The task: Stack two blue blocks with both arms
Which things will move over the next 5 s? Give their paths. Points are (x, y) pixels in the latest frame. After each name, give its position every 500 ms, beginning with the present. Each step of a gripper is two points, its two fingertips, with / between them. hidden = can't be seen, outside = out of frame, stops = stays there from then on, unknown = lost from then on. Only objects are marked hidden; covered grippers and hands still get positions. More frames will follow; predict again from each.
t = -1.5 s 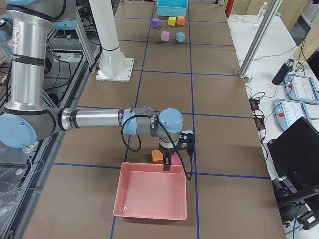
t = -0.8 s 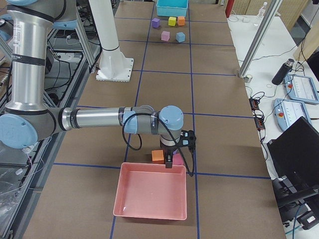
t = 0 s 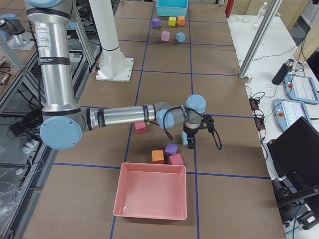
light blue block: (188, 137) (188, 137) (188, 137) (188, 137) (191, 124) (194, 111) (184, 85) (178, 74) (172, 69) stops
robot's right gripper: (187, 132)/(189, 147) (187, 127)/(190, 140) (185, 131)/(189, 143) (185, 133)/(189, 145) (187, 133)/(189, 141) (192, 110)/(194, 117) (185, 83)/(184, 89) (175, 66)/(174, 71) (170, 65)/(170, 70) stops

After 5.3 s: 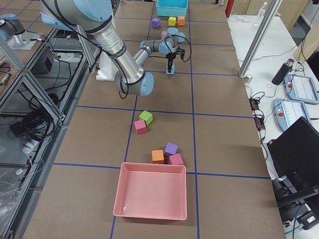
robot's left gripper: outside outside outside outside/(186, 1) (190, 9)/(186, 12) (190, 16)/(185, 20) (190, 24)/(184, 27) (188, 31)/(182, 33) (186, 32)/(179, 34) (185, 33)/(178, 36) (182, 35)/(175, 38)
robot's right gripper: (170, 68)/(169, 73) (172, 63)/(171, 70) (180, 56)/(180, 64) (187, 75)/(189, 84) (190, 109)/(196, 121) (178, 148)/(183, 166) (169, 158)/(172, 177) stops

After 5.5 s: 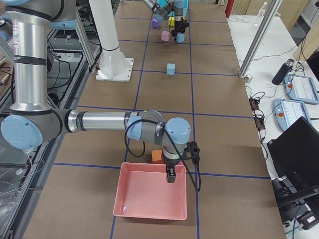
light blue block: (180, 37) (177, 43) (174, 48) (173, 54) (173, 59) (173, 61) stops
robot's left gripper: (181, 38)/(174, 41) (180, 40)/(175, 41) (178, 43)/(175, 46) (170, 57)/(169, 61) (171, 60)/(171, 64) (170, 62)/(170, 66) (170, 62)/(170, 67) (172, 61)/(171, 67) (173, 53)/(171, 59) (175, 39)/(171, 45) (179, 21)/(175, 25)

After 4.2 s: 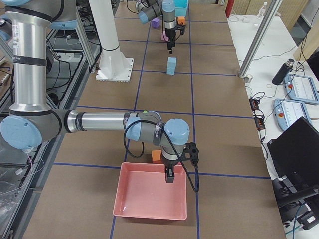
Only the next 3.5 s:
robot's left gripper: (173, 47)/(171, 54) (176, 33)/(172, 39) (180, 13)/(176, 17) outside/(177, 3) outside outside outside outside

